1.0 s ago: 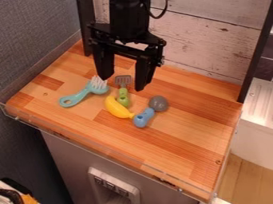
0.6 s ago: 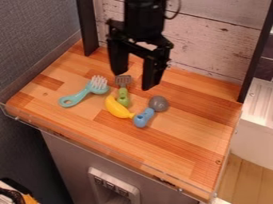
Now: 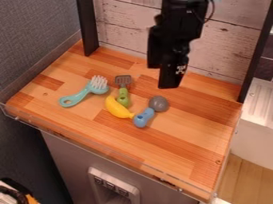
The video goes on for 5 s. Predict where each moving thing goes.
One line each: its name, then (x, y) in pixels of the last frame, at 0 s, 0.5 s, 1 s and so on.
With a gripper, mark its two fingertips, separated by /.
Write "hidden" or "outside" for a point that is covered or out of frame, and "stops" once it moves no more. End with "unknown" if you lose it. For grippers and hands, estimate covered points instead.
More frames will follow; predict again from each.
blue-handled toy spoon with gray bowl: (151, 111) (151, 111) (151, 111) (153, 114) (156, 118) (156, 116) (155, 108) (156, 90) (159, 72) (153, 55) (121, 40)
black robot gripper: (154, 67)/(168, 87) (159, 70)/(173, 89) (145, 80)/(163, 98) (142, 95)/(158, 114) (145, 115)/(157, 134) (149, 115)/(159, 129) (149, 109)/(158, 118) (149, 89)/(159, 97) (151, 73)/(164, 79) (144, 56)/(157, 61) (113, 41)/(124, 47)

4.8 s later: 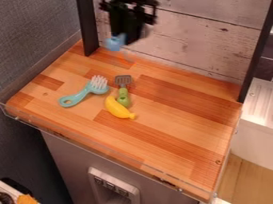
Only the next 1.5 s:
blue-handled toy spoon with gray bowl: (127, 36) (111, 45) (95, 54) (78, 62)
black robot gripper: (120, 38)/(131, 43) (104, 46)/(114, 51) (87, 54)/(97, 59) (71, 62)/(81, 67)

